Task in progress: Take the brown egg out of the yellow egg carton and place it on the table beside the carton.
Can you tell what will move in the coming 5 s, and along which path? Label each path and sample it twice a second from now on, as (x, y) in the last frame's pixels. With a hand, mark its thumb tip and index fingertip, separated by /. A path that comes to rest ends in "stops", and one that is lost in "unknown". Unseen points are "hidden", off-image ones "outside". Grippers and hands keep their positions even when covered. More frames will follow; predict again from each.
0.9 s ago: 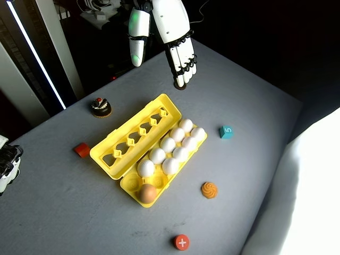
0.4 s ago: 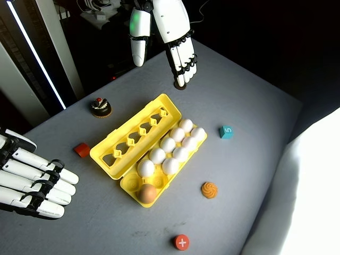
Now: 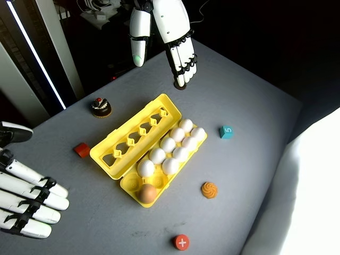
left robot hand: (31, 133)/(67, 193) (55, 142)/(114, 192) (89, 162)/(144, 205) (112, 174)/(155, 198) (136, 186)/(166, 192) (137, 189)/(163, 193) (138, 190)/(159, 192) (138, 190)/(159, 192) (131, 204)/(154, 207) (106, 225)/(129, 230) (105, 226)/(127, 231)

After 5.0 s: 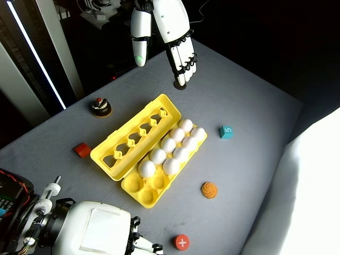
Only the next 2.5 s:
left robot hand: (105, 226)/(127, 231) (113, 216)/(136, 220) (110, 214)/(140, 221) (90, 201)/(120, 221) (65, 189)/(76, 209) (39, 179)/(28, 194)

